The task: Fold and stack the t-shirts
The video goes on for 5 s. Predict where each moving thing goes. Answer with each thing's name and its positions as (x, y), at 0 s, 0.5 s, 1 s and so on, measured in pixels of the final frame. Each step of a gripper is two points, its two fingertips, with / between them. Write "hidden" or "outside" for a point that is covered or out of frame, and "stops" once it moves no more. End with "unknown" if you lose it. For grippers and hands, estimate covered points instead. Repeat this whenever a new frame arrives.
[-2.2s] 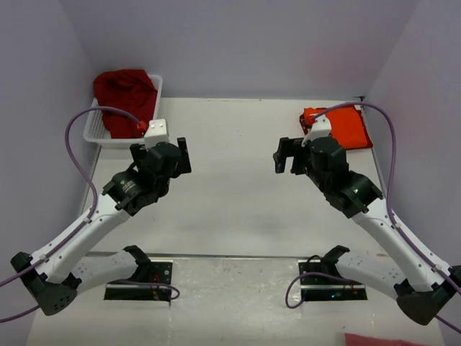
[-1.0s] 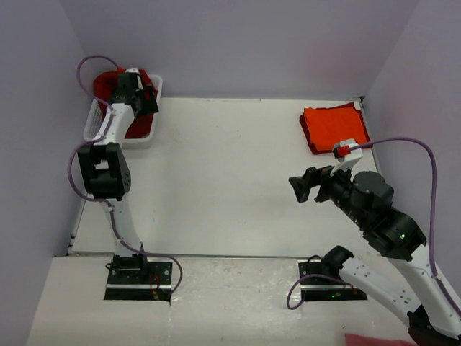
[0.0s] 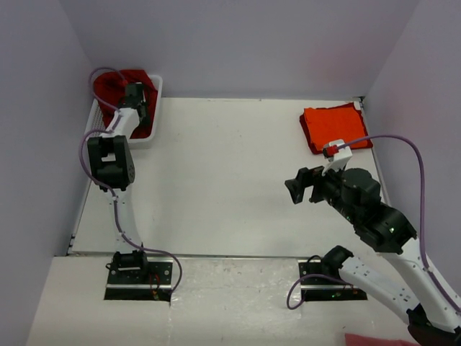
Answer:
dark red t-shirt: (125, 102) (136, 86) (164, 89) (206, 146) (220, 198) stops
robot's left gripper: (140, 125)/(144, 124) (144, 90)/(144, 90) (160, 28)/(160, 28) (184, 66)/(184, 66) (201, 125)/(219, 126) (182, 150)/(199, 151) (177, 171)/(194, 171) (177, 174)/(194, 174) (178, 178)/(195, 178) stops
robot's right gripper: (286, 180)/(312, 172) (281, 186)/(306, 178) (280, 186)/(305, 179) (278, 184)/(303, 180) (266, 183)/(293, 178) (246, 185)/(257, 183) (237, 190)/(250, 189) (239, 212)/(251, 209) (245, 238)/(252, 236) (244, 240)/(252, 238) (238, 243)/(246, 242)

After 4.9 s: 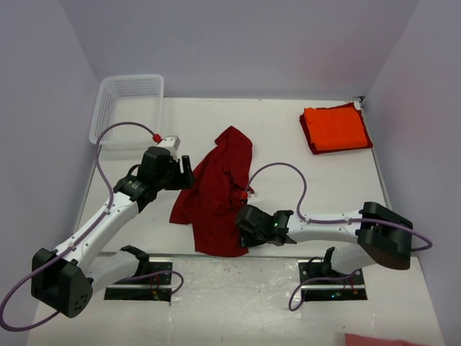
dark red t-shirt: (220, 198) (218, 199) (218, 199) (218, 199) (218, 199) (217, 199) (220, 190) (231, 183) (260, 180) stops
robot's left gripper: (178, 179)/(195, 179) (177, 182)/(194, 183) (177, 182)/(194, 183) (177, 182)/(194, 183) (177, 183)/(194, 184) (177, 184)/(194, 184) (173, 190)/(193, 190) (178, 192)/(196, 191) (190, 210)/(202, 208) (227, 210)/(239, 210) (241, 194)/(255, 195)
robot's right gripper: (240, 242)/(248, 240) (242, 242)/(251, 240) (260, 227)/(271, 227) (243, 228)/(252, 226) (237, 238)/(245, 236) (238, 240)/(238, 239) (239, 212)/(239, 212) (263, 168)/(263, 168) (278, 141)/(278, 141) (276, 148)/(276, 148) (279, 152)/(279, 152)

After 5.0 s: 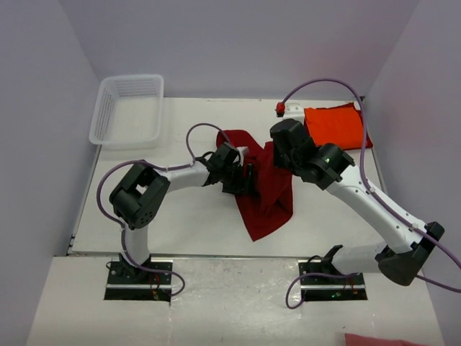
dark red t-shirt: (259, 180) (257, 183) (248, 175) (236, 165) (225, 154) (226, 165) (240, 188) (229, 151) (227, 202) stops
robot's left gripper: (241, 194)/(255, 195) (244, 196)/(244, 196) (206, 141)/(206, 141) (166, 138)/(166, 138) (149, 129)/(149, 129) (115, 126)/(115, 126) (178, 138)/(178, 138) (113, 127)/(113, 127) (154, 121)/(154, 121) (181, 161)/(181, 161) (171, 156)/(171, 156)
robot's right gripper: (278, 152)/(278, 152) (280, 152)/(280, 152) (304, 111)/(304, 111) (322, 115)/(322, 115) (334, 123)/(334, 123) (357, 129)/(357, 129) (331, 118)/(331, 118) (380, 125)/(380, 125) (359, 135)/(359, 135) (313, 166)/(313, 166) (290, 172)/(290, 172)

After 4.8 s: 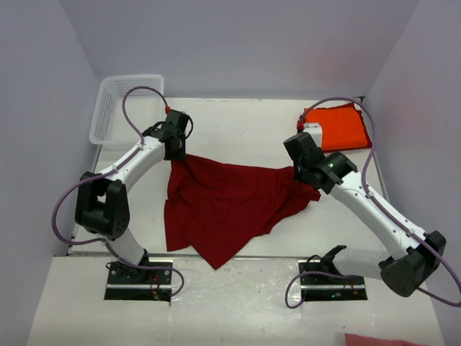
robot's left gripper: (177, 158)/(177, 158) (161, 154)/(179, 153) (188, 159)/(205, 161) (186, 178)/(200, 179) (188, 182)/(202, 183) (190, 186)/(204, 187) (191, 187)/(204, 190) (191, 190)/(204, 193) (190, 190)/(203, 194) (191, 191)/(204, 194) (197, 210)/(211, 214)
robot's right gripper: (304, 171)/(304, 171) (279, 176)/(279, 176) (276, 182)/(276, 182) (275, 190)/(276, 190) (265, 195)/(274, 193) (255, 193)/(268, 192) (260, 199)/(269, 199) (264, 201)/(272, 201) (270, 200)/(273, 200) (271, 200)/(271, 200) (268, 192)/(268, 192)

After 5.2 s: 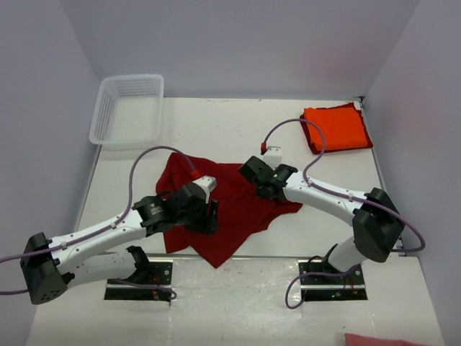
robot's left gripper: (203, 222)/(217, 227) (207, 226)/(223, 230) (209, 222)/(225, 226) (210, 222)/(225, 227) (210, 223)/(225, 228) (210, 236)/(225, 242) (213, 243)/(228, 250) (213, 251)/(229, 259) (221, 251)/(236, 259) (229, 254)/(230, 255) (230, 235)/(230, 235)
robot's right gripper: (267, 190)/(267, 190) (268, 196)/(268, 196) (268, 203)/(270, 203) (268, 201)/(273, 202) (272, 199)/(272, 199) (267, 177)/(267, 177) (270, 181)/(270, 181) (273, 186)/(273, 186) (273, 186)/(273, 186) (275, 187)/(275, 187) (276, 181)/(276, 181)

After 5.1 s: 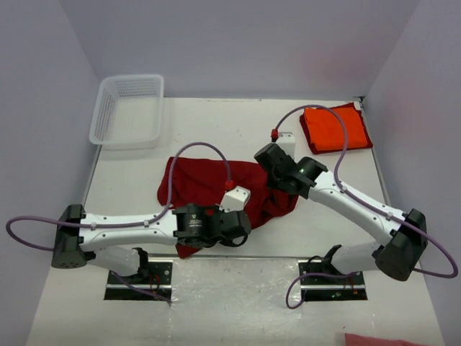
dark red t-shirt: (223, 197) (234, 181) (245, 164) (286, 156) (291, 118) (268, 130) (267, 132) (262, 81) (260, 104) (252, 131) (255, 88)
robot's left gripper: (231, 231)/(231, 231) (149, 143)/(149, 143) (127, 128)/(127, 128) (167, 106)/(167, 106) (122, 83)/(122, 83) (108, 67)/(108, 67) (150, 58)/(150, 58) (123, 37)/(123, 37) (78, 52)/(78, 52) (133, 39)/(133, 39) (136, 27)/(136, 27)
robot's right gripper: (276, 178)/(276, 178) (333, 105)/(333, 105) (375, 79)/(375, 79) (363, 65)/(363, 65) (407, 67)/(407, 67) (444, 60)/(444, 60) (375, 10)/(375, 10) (379, 9)/(379, 9) outside (386, 5)/(386, 5) outside

